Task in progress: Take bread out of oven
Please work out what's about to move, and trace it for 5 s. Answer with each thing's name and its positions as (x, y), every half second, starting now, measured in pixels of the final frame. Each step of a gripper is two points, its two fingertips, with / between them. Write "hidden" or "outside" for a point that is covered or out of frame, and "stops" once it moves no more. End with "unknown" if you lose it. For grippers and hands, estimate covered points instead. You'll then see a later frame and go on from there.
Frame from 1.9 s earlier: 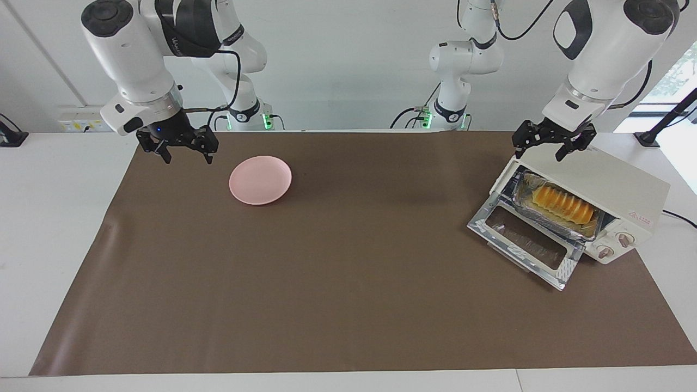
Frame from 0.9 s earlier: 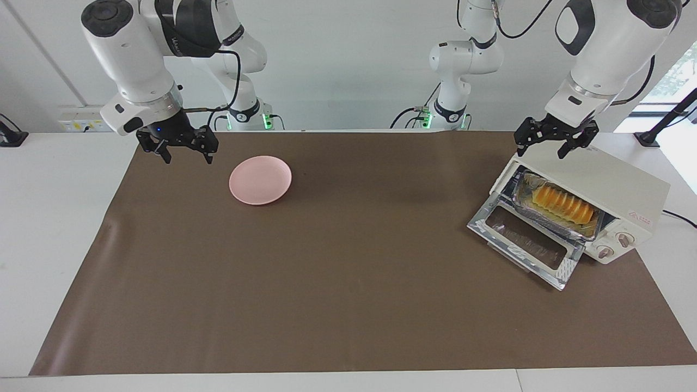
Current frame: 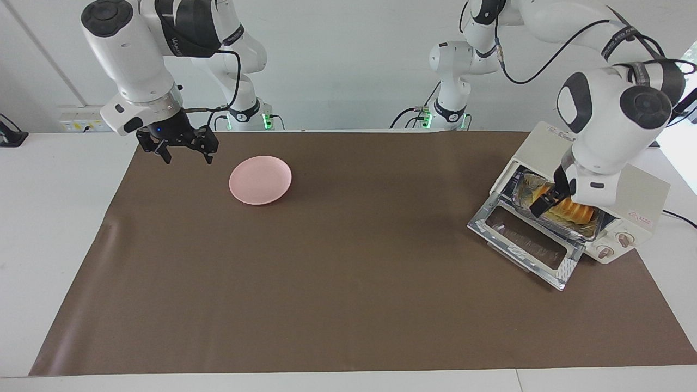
ridged golden bread: (563, 204) (563, 204) (563, 204) (563, 204) (563, 204) (557, 209) (509, 227) (435, 224) (399, 225) (379, 221) (358, 217)
foil tray: (558, 206) (558, 206) (558, 206) (558, 206) (558, 206) (552, 211) (505, 224) (427, 221) (395, 223) (374, 217) (353, 212)
robot's left gripper: (537, 213)/(564, 194) (545, 249)/(562, 221) (539, 247)/(551, 219) (536, 244)/(548, 217) (541, 236)/(546, 224) (545, 232)/(545, 231) (495, 245)/(496, 245) (406, 233)/(407, 233) (367, 228)/(368, 228) (340, 216)/(341, 216) (325, 212)/(325, 212)

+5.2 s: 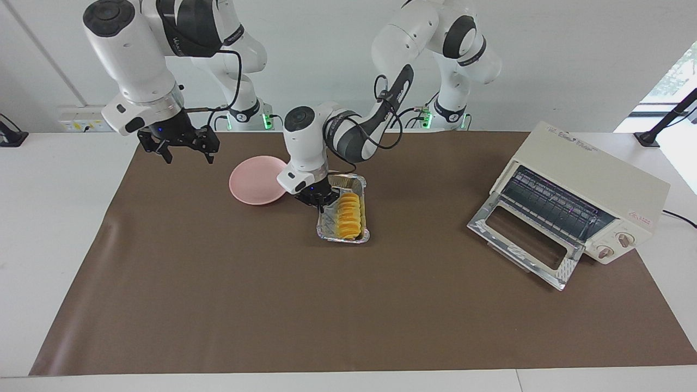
ridged golden bread: (348, 216) (346, 215) (345, 215) (345, 215) (345, 215) (345, 215) (346, 215) (344, 219) (300, 236) (257, 247) (257, 248)
foil tray: (343, 209) (339, 207) (337, 207) (337, 207) (337, 207) (337, 207) (338, 208) (336, 212) (291, 229) (246, 240) (245, 241)
robot's left gripper: (320, 211)/(320, 211) (312, 211)/(323, 210) (317, 219)/(349, 214) (431, 198)/(469, 197) (507, 159)/(548, 161) (517, 135)/(556, 136) (506, 131)/(544, 133) (510, 135)/(547, 137) stops
robot's right gripper: (172, 160)/(210, 161) (173, 160)/(211, 160) (175, 160)/(214, 160) (221, 172)/(258, 169) (287, 203)/(319, 201) (302, 210)/(331, 211) (309, 211)/(325, 212) (317, 214)/(318, 214) (266, 233)/(267, 233) (226, 242)/(227, 242) (221, 242)/(236, 240)

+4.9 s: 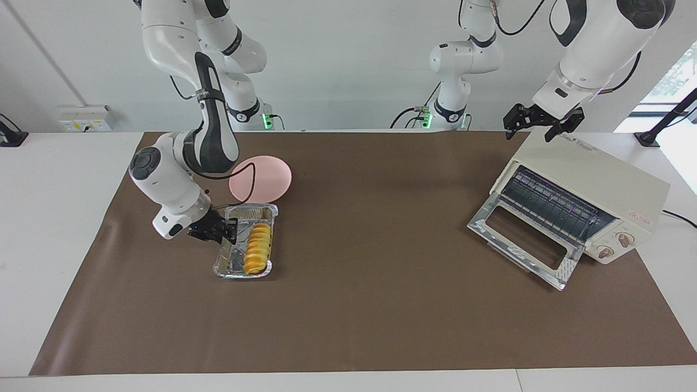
ridged golden bread: (257, 248) (257, 248) (257, 248) (257, 248) (257, 248) (256, 247) (247, 218) (254, 182) (256, 170) (262, 176) (265, 177)
robot's right gripper: (224, 243)/(234, 242) (228, 237)/(257, 233) (239, 237)/(268, 234) (240, 238)/(265, 236) (247, 237)/(264, 236) (254, 236)/(258, 236) (245, 203)/(247, 203) (254, 167)/(256, 167) (256, 156)/(258, 156) (262, 163)/(264, 163) (256, 166)/(272, 166)

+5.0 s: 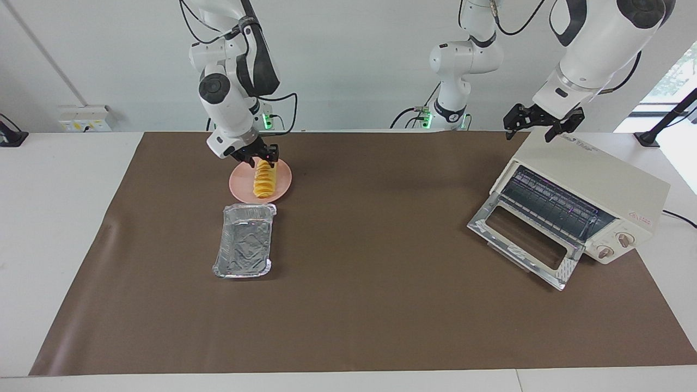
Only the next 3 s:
robot's right gripper: (254, 166)/(272, 166) (206, 185)/(237, 185) (200, 216)/(232, 216) (175, 196)/(212, 196) (166, 156)/(205, 154) (159, 156)/(198, 156) (158, 156)/(196, 156)

